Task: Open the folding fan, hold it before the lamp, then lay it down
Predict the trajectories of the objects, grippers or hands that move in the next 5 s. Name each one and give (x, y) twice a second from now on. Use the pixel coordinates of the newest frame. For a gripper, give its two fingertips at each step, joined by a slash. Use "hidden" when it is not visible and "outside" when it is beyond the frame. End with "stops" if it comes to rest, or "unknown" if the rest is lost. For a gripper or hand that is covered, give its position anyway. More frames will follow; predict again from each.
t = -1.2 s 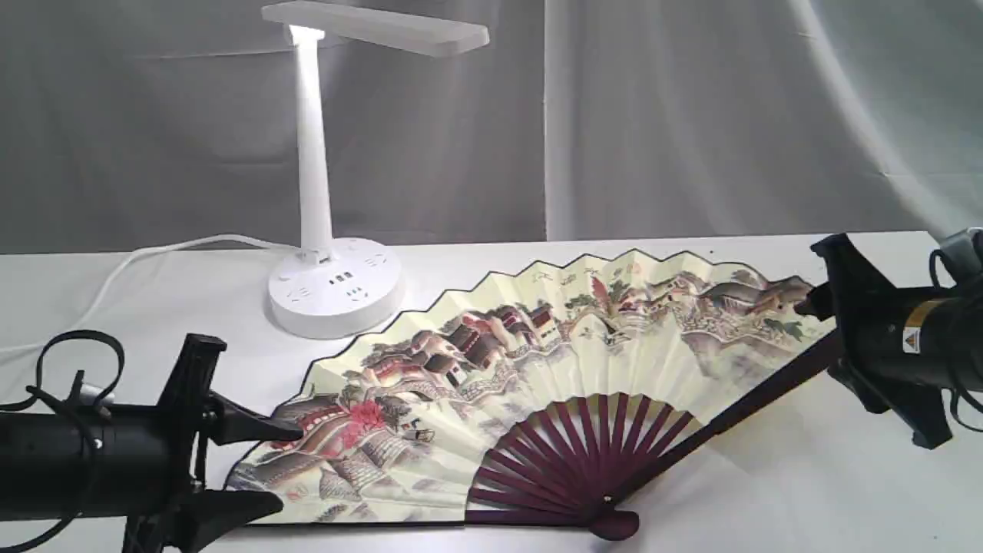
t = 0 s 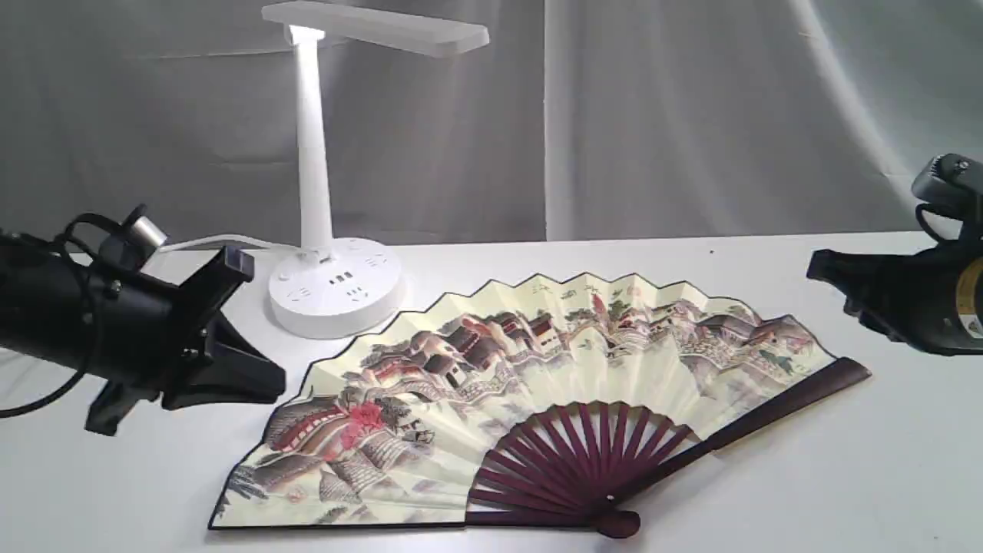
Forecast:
robot's left gripper: (284, 384)/(284, 384) (161, 379)/(161, 379) (156, 371)/(157, 371) (156, 363)/(156, 363) (94, 387)/(94, 387) (61, 379)/(61, 379) outside outside outside outside outside
robot's right gripper: (855, 303)/(884, 314) (878, 311)/(878, 311) outside outside (934, 411)/(934, 411) outside outside outside outside outside outside

